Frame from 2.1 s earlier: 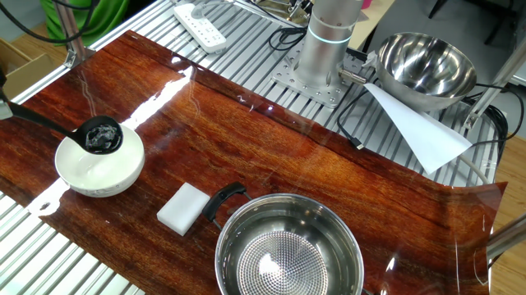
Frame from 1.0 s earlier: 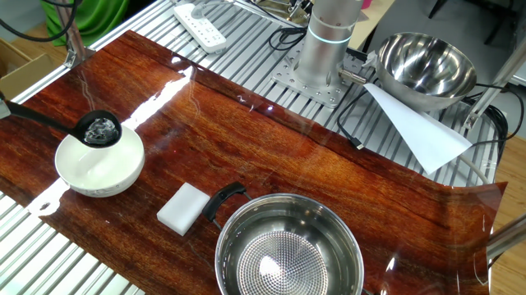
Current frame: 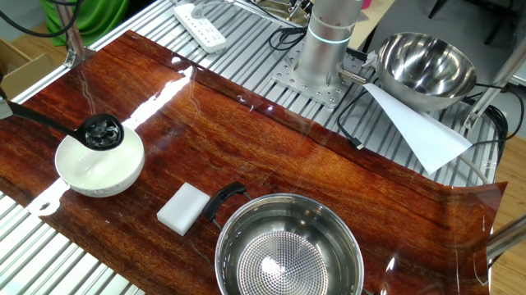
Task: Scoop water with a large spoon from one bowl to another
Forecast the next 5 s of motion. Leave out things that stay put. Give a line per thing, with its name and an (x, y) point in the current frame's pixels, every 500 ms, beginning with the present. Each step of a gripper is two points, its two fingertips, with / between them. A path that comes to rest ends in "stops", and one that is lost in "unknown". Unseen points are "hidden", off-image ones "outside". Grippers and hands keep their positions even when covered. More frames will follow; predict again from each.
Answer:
black ladle: (76, 128) (75, 127) (73, 125) (71, 123) (69, 122) (66, 121) (64, 121) (61, 119) (59, 118) stops

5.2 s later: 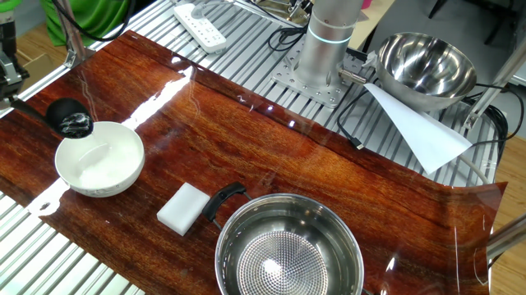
black ladle: (56, 116) (52, 116) (50, 114) (47, 113) (45, 112) (43, 110) stops
robot gripper: (6, 104)/(13, 98) (4, 106)/(12, 100) (6, 105)/(15, 99) (6, 107)/(15, 101) (7, 107)/(17, 102) (8, 108)/(19, 102) (8, 109)/(19, 103) (8, 109)/(20, 103) (9, 110)/(22, 104) (11, 112)/(24, 106) (12, 114)/(26, 107)

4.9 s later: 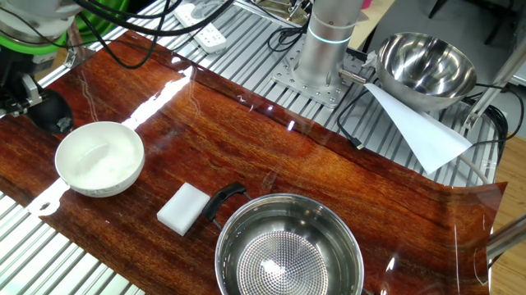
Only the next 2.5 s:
black ladle: (40, 110) (40, 111) (44, 112) (56, 121) (70, 131) (77, 136)
robot gripper: (12, 113)/(25, 107) (13, 115)/(27, 109) (13, 115)/(26, 108) (13, 115)/(22, 109) (11, 122)/(17, 114) (11, 127)/(16, 119)

